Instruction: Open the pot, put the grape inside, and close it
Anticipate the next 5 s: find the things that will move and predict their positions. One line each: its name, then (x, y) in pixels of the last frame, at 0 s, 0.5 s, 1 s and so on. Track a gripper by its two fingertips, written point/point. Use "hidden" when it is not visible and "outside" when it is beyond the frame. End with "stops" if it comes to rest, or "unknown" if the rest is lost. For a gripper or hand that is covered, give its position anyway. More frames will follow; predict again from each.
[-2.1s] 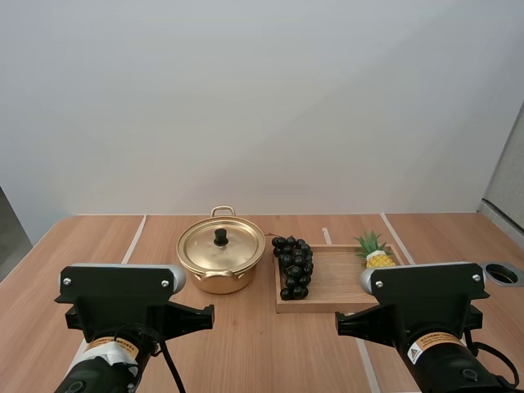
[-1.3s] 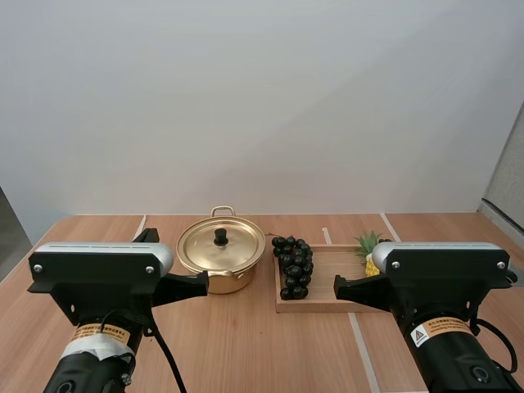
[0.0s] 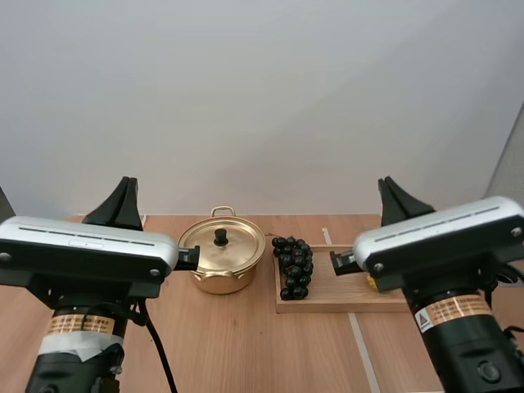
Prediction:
robot's left gripper: (128, 185)/(128, 185) (81, 45)/(81, 45) outside outside outside (114, 17)/(173, 30) (169, 144)/(215, 151) (183, 203)/(221, 210) (198, 206)/(232, 213) (204, 222)/(235, 230) (212, 235)/(237, 241)
robot's right gripper: (388, 184)/(388, 184) (444, 71)/(444, 71) outside outside outside stops

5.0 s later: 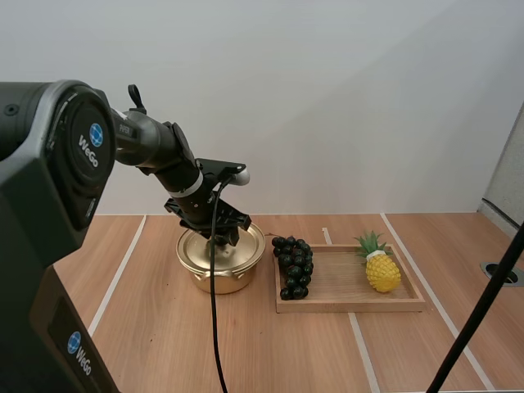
gold pot lid with black knob: (221, 244) (221, 235) (168, 72) hidden hidden hidden hidden hidden hidden hidden hidden
robot's left gripper: (212, 235)/(237, 241) (217, 223)/(229, 225) (161, 37)/(179, 40) outside outside outside outside stops
robot's right gripper: outside outside outside outside (319, 123)/(360, 124) (302, 191)/(338, 192) (285, 254)/(319, 243) (281, 260)/(314, 250) (279, 267)/(311, 258) (278, 268)/(310, 258) (283, 265)/(304, 259)

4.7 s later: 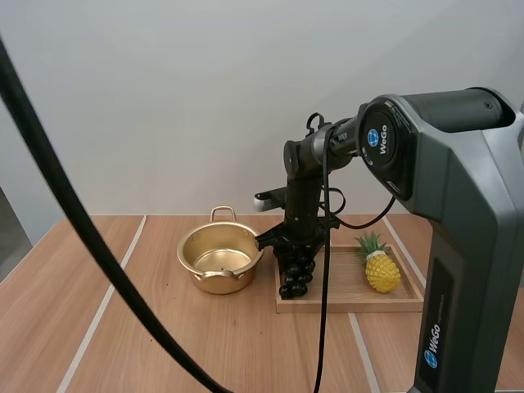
bunch of black grapes: (294, 264) (294, 262) (289, 203) (267, 208) (227, 207) (220, 222) (222, 240) (224, 252) stops
robot's right gripper: (281, 267)/(307, 259) (284, 258)/(303, 253) (279, 196)/(293, 192) (262, 201)/(274, 197) (221, 204)/(231, 197) (214, 202)/(223, 194) (218, 234)/(226, 226) (221, 258)/(229, 251) (224, 270)/(232, 263) (224, 267)/(233, 261) (218, 257)/(241, 237)

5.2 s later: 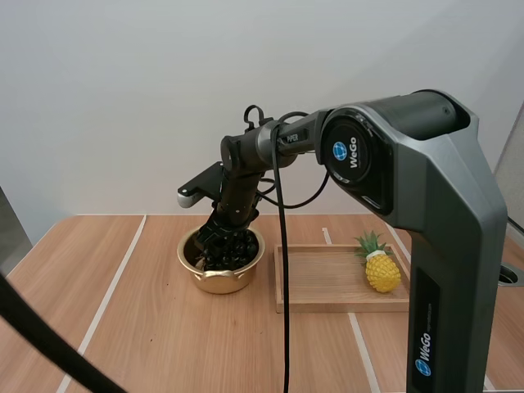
gold pot lid with black knob: hidden hidden hidden hidden hidden hidden hidden hidden (177, 81) (195, 154) (211, 216)
robot's left gripper: outside outside outside outside outside outside outside outside (170, 79)/(187, 81) (194, 176)/(208, 179) (206, 200)/(219, 205)
robot's right gripper: (219, 251)/(242, 230) (214, 251)/(238, 232) (212, 230)/(237, 210) (210, 179)/(238, 159) (263, 52)/(306, 34) outside outside outside outside outside outside

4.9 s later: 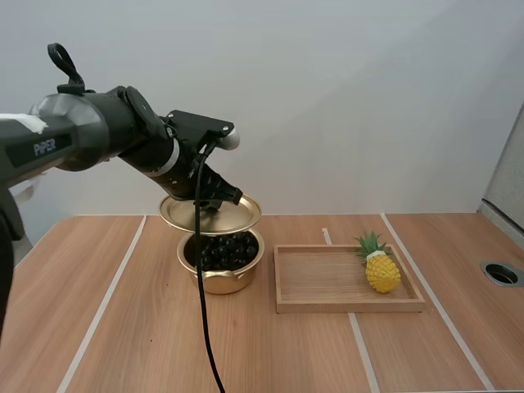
gold pot lid with black knob: (210, 213) (215, 228) (217, 238) (220, 242) stops
robot's left gripper: (207, 197)/(220, 201) (212, 215)/(224, 220) (214, 226)/(226, 230) (216, 235)/(228, 239) (216, 240)/(227, 244) (214, 241)/(225, 245) (212, 241)/(224, 245) (213, 245)/(225, 248) (213, 245)/(225, 248) (201, 240)/(232, 249) (199, 162)/(234, 170)

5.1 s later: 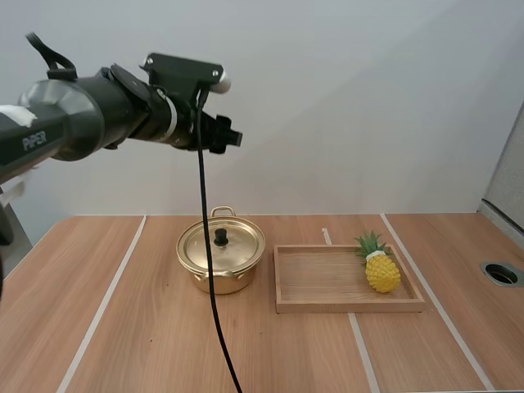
robot's left gripper: (191, 129)/(228, 138) outside outside outside outside (80, 124)/(81, 124) (104, 211)/(104, 211) (159, 258)/(160, 258) (170, 276)/(170, 276) (168, 269)/(168, 269) (178, 281)/(178, 281)
robot's right gripper: outside outside outside outside outside (405, 155)/(405, 155) (373, 252)/(374, 251) (355, 291)/(382, 286) (347, 296)/(381, 289) stops

